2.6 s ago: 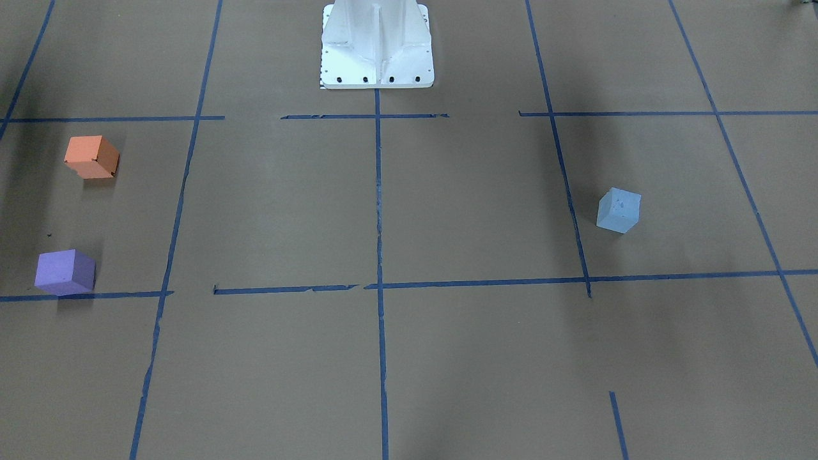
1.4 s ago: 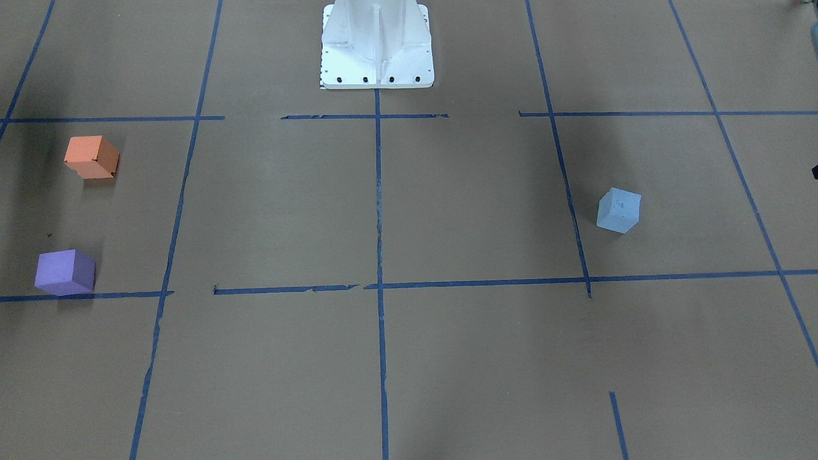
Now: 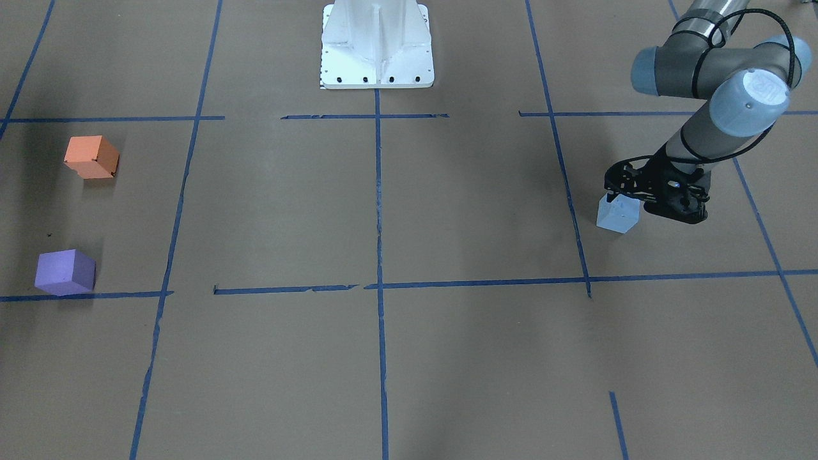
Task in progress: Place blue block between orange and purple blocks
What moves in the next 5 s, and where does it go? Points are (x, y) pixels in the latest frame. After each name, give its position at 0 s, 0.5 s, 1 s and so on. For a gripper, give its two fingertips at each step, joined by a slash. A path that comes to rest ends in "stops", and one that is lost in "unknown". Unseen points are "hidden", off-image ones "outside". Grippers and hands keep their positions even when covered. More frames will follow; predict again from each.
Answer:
light blue block: (619, 210) (619, 210) (619, 210) (576, 214) (524, 219) (435, 214) (386, 211) (382, 210) stops
robot's left gripper: (653, 211)/(610, 199) (634, 208)/(593, 197) (638, 218)/(597, 208) (623, 226)/(599, 221) (546, 227)/(523, 225) (428, 217)/(404, 218) (396, 213)/(367, 214) (431, 215)/(384, 216) (607, 240)/(555, 233) (817, 234)/(763, 226) outside
robot's right gripper: outside outside outside outside outside outside outside outside outside outside (155, 212)/(101, 226)

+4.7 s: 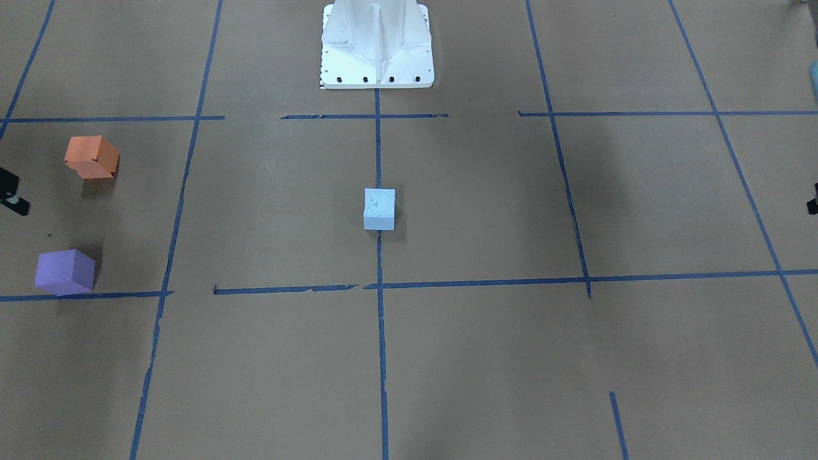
light blue block: (380, 210) (380, 210) (380, 210) (380, 210) (380, 210) (377, 213) (339, 220) (199, 219) (99, 217) (91, 214) (82, 210)
robot's left gripper: outside/(808, 209) outside stops
robot's right gripper: (28, 212)/outside (225, 208)/(173, 220) (370, 202)/(320, 206) (400, 207)/(355, 205) (393, 209)/(350, 207) (392, 212)/(356, 210) (371, 228)/(346, 227) (229, 231)/(202, 233) (99, 210)/(70, 213) (78, 207)/(47, 209) (85, 206)/(35, 209)

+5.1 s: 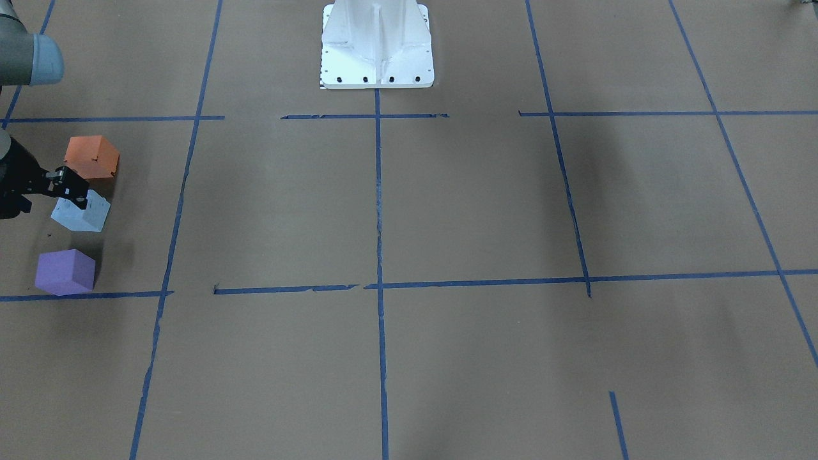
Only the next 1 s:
robot's right gripper: (82, 207)/(31, 210) outside outside

